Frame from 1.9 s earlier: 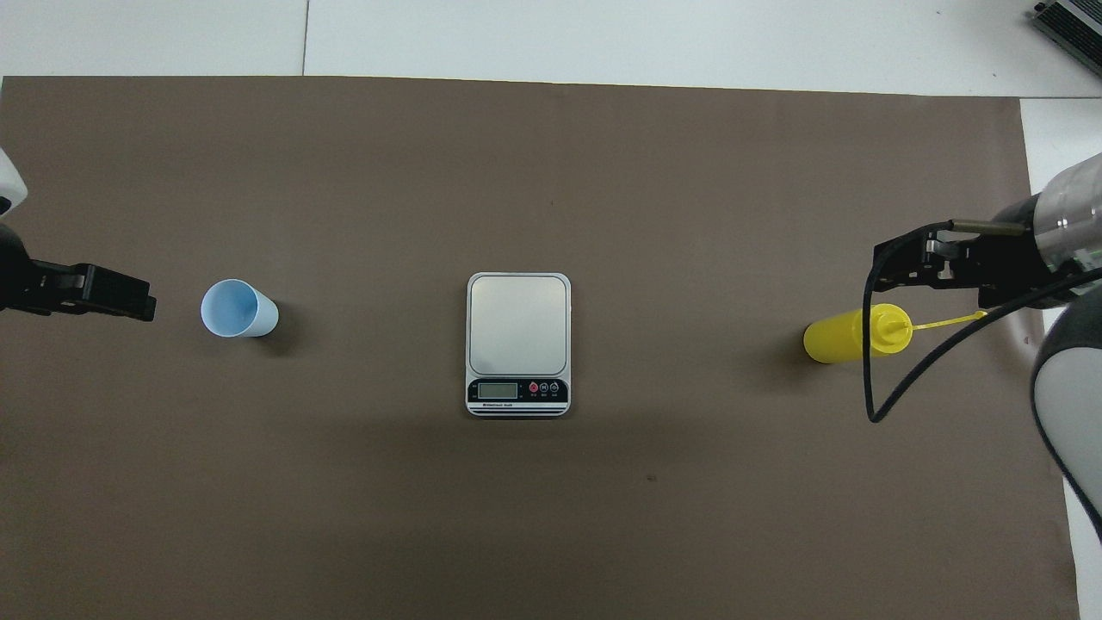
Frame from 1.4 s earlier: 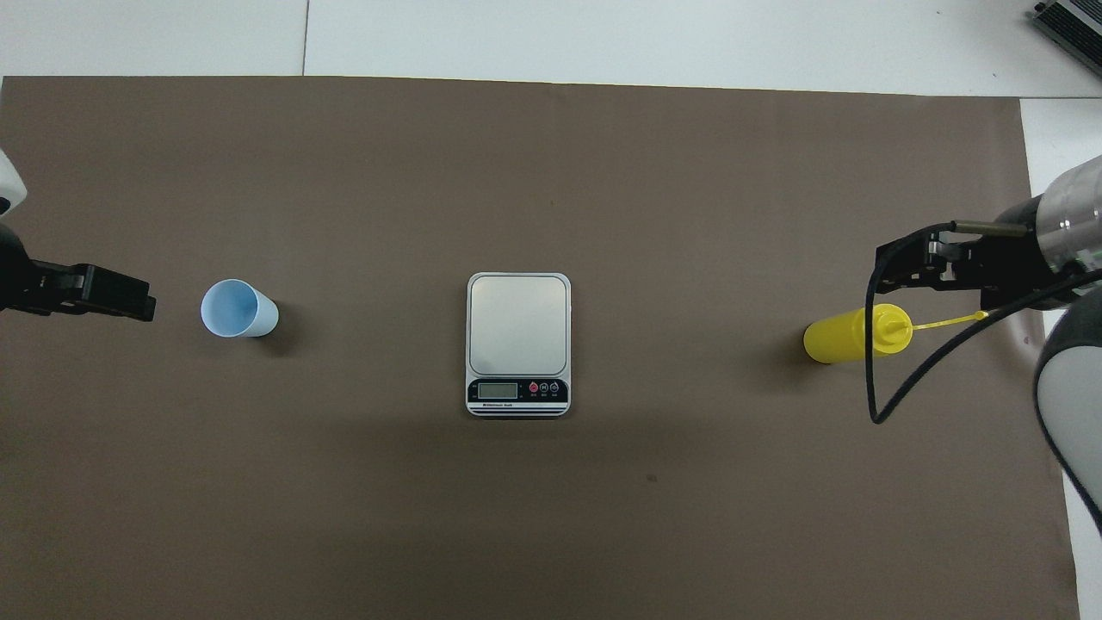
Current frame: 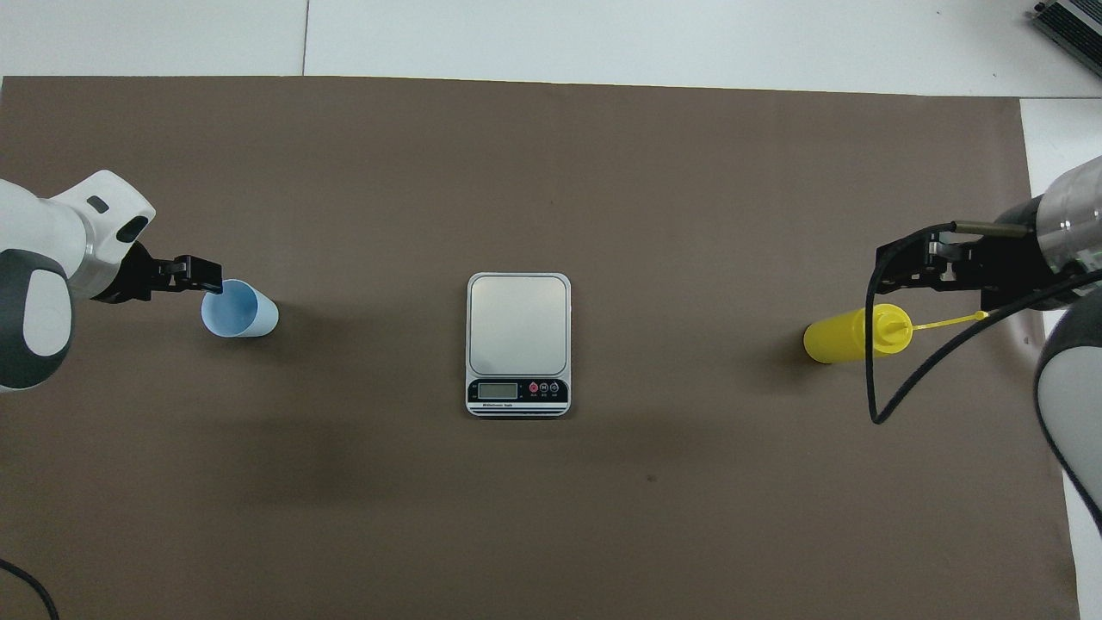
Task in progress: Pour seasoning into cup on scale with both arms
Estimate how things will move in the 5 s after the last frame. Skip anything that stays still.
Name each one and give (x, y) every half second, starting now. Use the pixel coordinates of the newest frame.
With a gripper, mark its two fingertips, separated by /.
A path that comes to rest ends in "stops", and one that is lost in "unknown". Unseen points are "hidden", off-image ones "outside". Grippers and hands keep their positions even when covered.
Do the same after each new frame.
light blue cup: (239, 310) (239, 310) (240, 310) (242, 307) (280, 268) (382, 280) (501, 310) (517, 309) stops
robot's left gripper: (212, 283)/(145, 290) (226, 299)/(162, 307) (235, 306)/(180, 316) (226, 313)/(224, 313) (239, 273)/(237, 273) (414, 292)/(412, 293) (485, 317)/(483, 318) (490, 309)/(488, 310) (494, 308)/(491, 308) (503, 312)/(488, 314) (492, 276)/(427, 289)

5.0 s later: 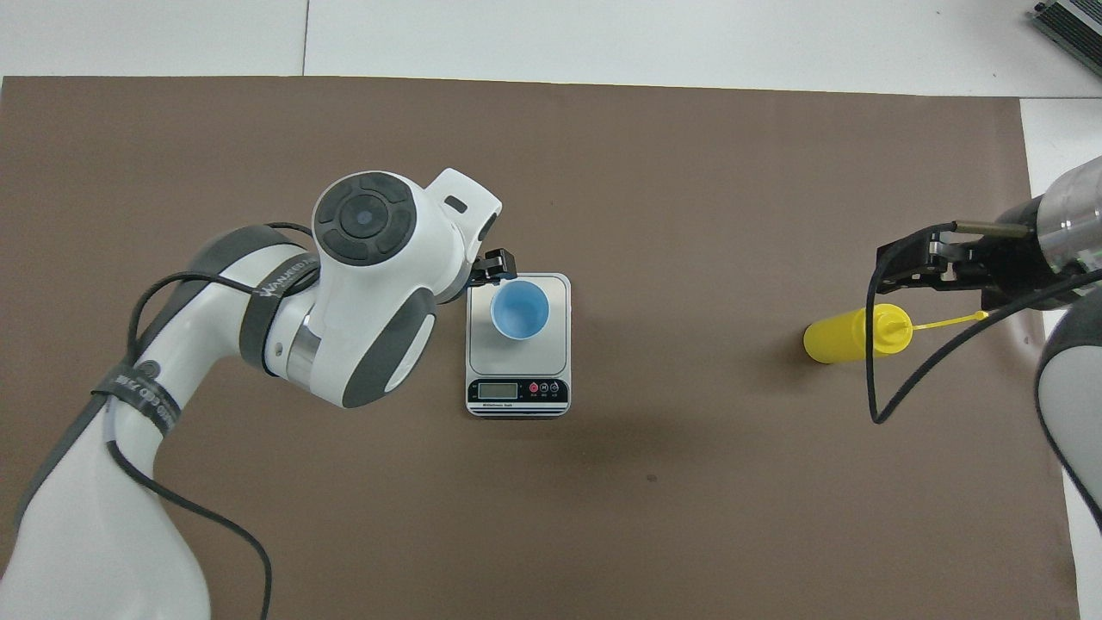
robot's left gripper: (486, 272)/(419, 285) (380, 258)/(303, 268) (234, 272)/(146, 268) (170, 284)/(79, 284) (141, 284)/(43, 283) (131, 291)/(35, 288) (136, 292)/(41, 288) stops
robot's right gripper: (975, 299)/(876, 284) (975, 299)/(876, 284) (978, 299)/(879, 283) (978, 299)/(880, 283) (1008, 266)/(915, 244) (1011, 296)/(948, 249) (973, 308)/(936, 241) (956, 317)/(929, 249) (947, 335)/(922, 264) (960, 338)/(938, 267) (950, 350)/(931, 282)

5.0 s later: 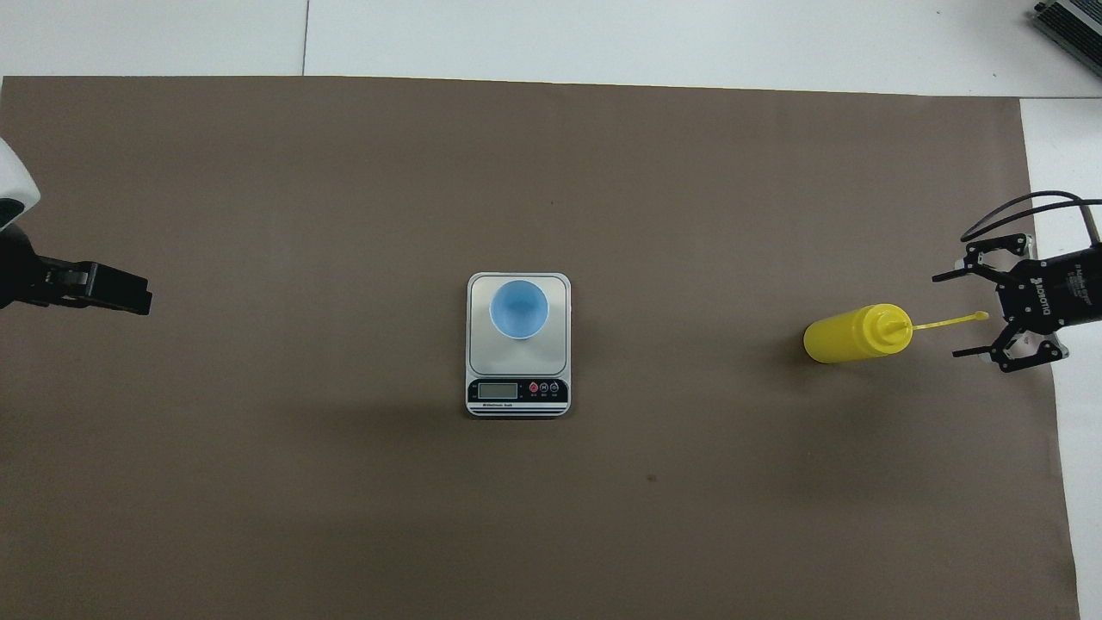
yellow squeeze bottle: (856, 334) (856, 334) (856, 334) (856, 334) (856, 334) (850, 343) (850, 344) (811, 318) (771, 282) (702, 261) (622, 244)
robot's right gripper: (951, 350)/(932, 282) (927, 372)/(908, 307) (901, 371)/(885, 309) (884, 371)/(869, 308) (871, 374)/(857, 312) (848, 365)/(837, 324) (848, 356)/(840, 325) (805, 332)/(797, 299) (768, 299)/(764, 265) (680, 264)/(682, 230) (633, 264)/(633, 229)

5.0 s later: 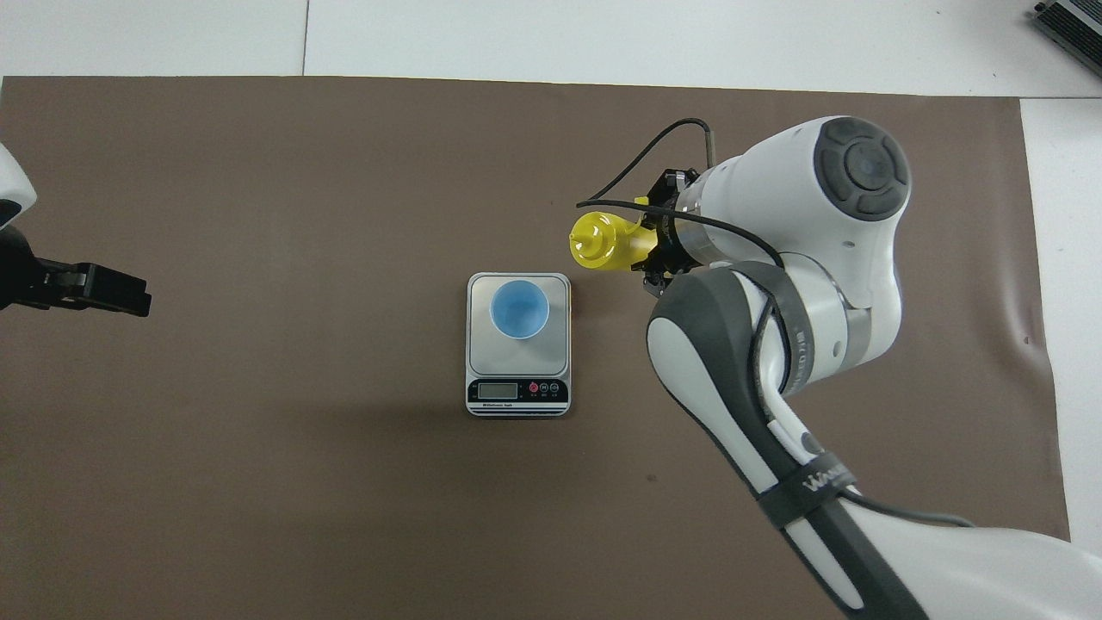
yellow squeeze bottle: (616, 243) (628, 231) (626, 228) (629, 224) (624, 223) (619, 226) (618, 215) (645, 215) (681, 211) (736, 207) (804, 231)
robot's right gripper: (633, 263)/(633, 229) (630, 251)/(626, 217) (621, 252)/(608, 221) (628, 241)/(611, 212) (624, 241)/(602, 215) (618, 245)/(598, 218) (619, 236)/(599, 209) (651, 225)/(643, 191) (691, 232)/(695, 194) (743, 232)/(749, 193) (806, 258)/(809, 221)

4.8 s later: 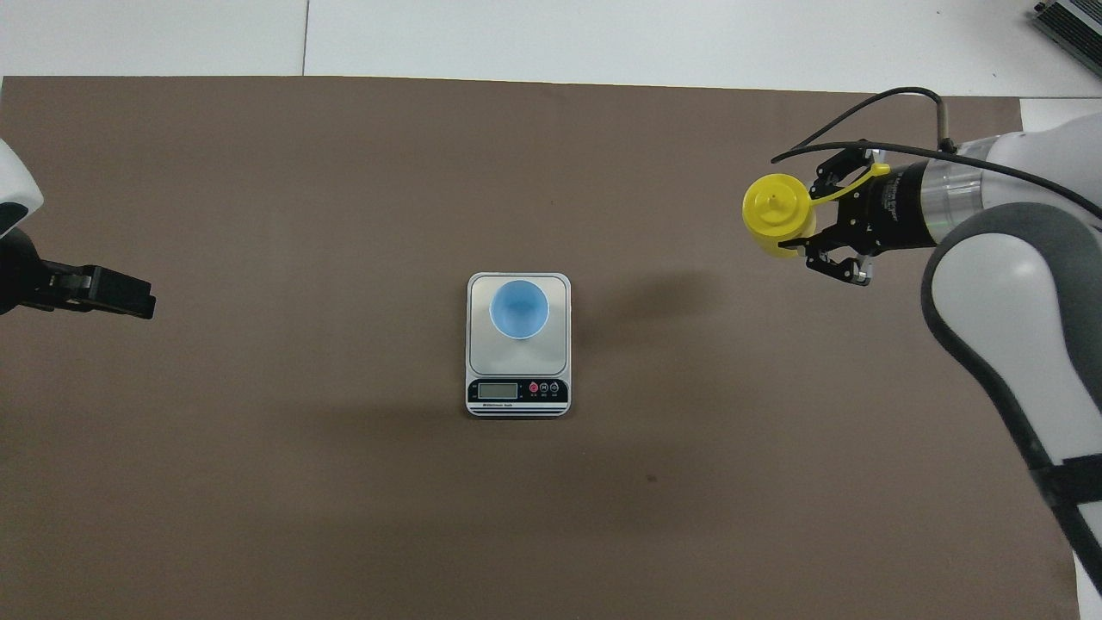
yellow squeeze bottle: (778, 214) (840, 261) (842, 295) (851, 308) stops
robot's right gripper: (781, 243)/(785, 205) (836, 286)/(836, 250) (839, 316)/(835, 284) (848, 326)/(844, 295) (870, 333)/(865, 272) (918, 335)/(903, 273) (988, 324)/(951, 266) (973, 296)/(914, 248) (947, 274)/(873, 242) (976, 278)/(886, 257) (1008, 290)/(912, 273)

